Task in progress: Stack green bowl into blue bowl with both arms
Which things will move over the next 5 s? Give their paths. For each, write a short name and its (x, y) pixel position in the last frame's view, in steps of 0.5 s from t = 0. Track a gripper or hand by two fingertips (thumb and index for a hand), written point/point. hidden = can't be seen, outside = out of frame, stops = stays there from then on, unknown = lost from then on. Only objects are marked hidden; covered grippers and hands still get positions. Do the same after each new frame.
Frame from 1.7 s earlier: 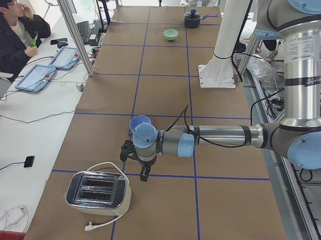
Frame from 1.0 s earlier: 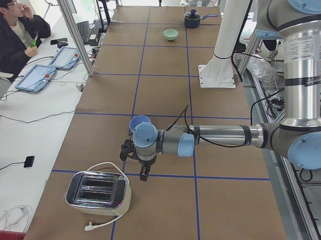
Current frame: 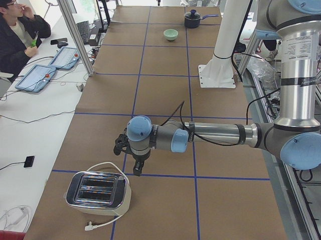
blue bowl: (140, 125) (140, 125) (140, 125) hidden hidden hidden (140, 125) (140, 125) (140, 125) (140, 125) (139, 115)
robot's left gripper: (139, 172)/(145, 155) (136, 169)/(142, 152) (136, 169)/(142, 152) (135, 168)/(141, 151) (134, 166)/(141, 150) (132, 164)/(139, 148) (126, 156)/(133, 140) (124, 143)/(130, 129) (126, 140)/(132, 128) (131, 139)/(136, 128) (135, 133)/(135, 132)
robot's right gripper: (158, 6)/(157, 2) (156, 6)/(154, 2) (156, 6)/(154, 3) (156, 7)/(155, 3) (156, 7)/(155, 3) (156, 7)/(155, 3) (155, 8)/(154, 4) (153, 11)/(152, 8) stops

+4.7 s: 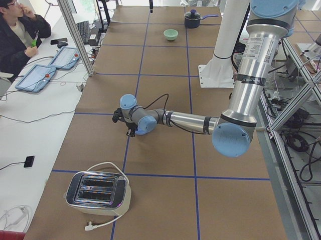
blue bowl: (140, 125) (139, 110) (137, 94) (142, 81) (155, 72) (159, 70) stops
robot's left gripper: (133, 137)/(136, 130) (135, 129)/(135, 129) (133, 105)/(133, 105) (144, 83)/(144, 83) (157, 77)/(157, 76) (161, 77)/(161, 77) (160, 79)/(161, 74) (151, 82)/(152, 73) (136, 103)/(140, 92) (128, 147)/(136, 133) (133, 169)/(142, 153)
robot's right gripper: (151, 13)/(150, 10) (151, 13)/(150, 10) (151, 13)/(150, 10) (151, 13)/(150, 10) (151, 13)/(150, 10) (151, 13)/(150, 10) (151, 13)/(150, 10) (151, 13)/(150, 9) (152, 15)/(151, 11) (156, 19)/(155, 15) (164, 28)/(161, 23)

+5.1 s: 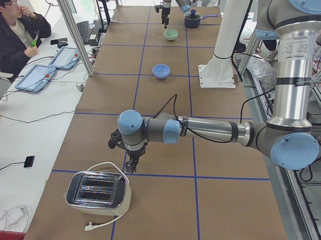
green bowl: (171, 35) (170, 35) (170, 35) (164, 36) (156, 37) (156, 46) (160, 58) (161, 65) (161, 68) stops
robot's left gripper: (134, 170)/(143, 154) (140, 176)/(147, 159) (141, 177)/(148, 160) (142, 178)/(149, 160) (147, 180)/(151, 162) stops
robot's right gripper: (165, 29)/(162, 25) (168, 33)/(165, 29) (168, 33)/(167, 32) (166, 32)/(166, 32) (156, 34)/(156, 34) (152, 41)/(152, 41) (159, 55)/(159, 55) (162, 63)/(162, 62) (161, 65)/(161, 64) stops

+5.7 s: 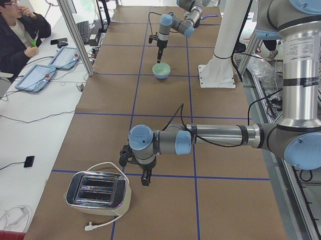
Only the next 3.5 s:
green-handled grabber stick: (42, 24) (42, 24) (42, 23) (33, 20) (23, 20) (14, 23) (16, 23) (19, 23)
hand on the left: (35, 47)/(38, 49) (34, 47)/(37, 49) (32, 48)/(36, 49) (28, 40)/(33, 43) (23, 38)/(29, 41) (18, 42)/(24, 42) (20, 42)/(25, 42) (23, 41)/(27, 41)
hand on the right: (22, 11)/(19, 7) (22, 11)/(19, 6) (22, 11)/(19, 6) (26, 10)/(23, 5) (29, 9)/(27, 4) (30, 9)/(28, 3) (26, 9)/(24, 4) (22, 11)/(19, 4)
robot's left gripper: (148, 182)/(152, 164) (148, 181)/(151, 162) (148, 175)/(150, 157) stops
robot's right gripper: (157, 63)/(158, 59) (143, 46)/(144, 41) (135, 27)/(135, 22) (142, 12)/(141, 8) (153, 8)/(153, 3) (157, 7)/(157, 2) stops

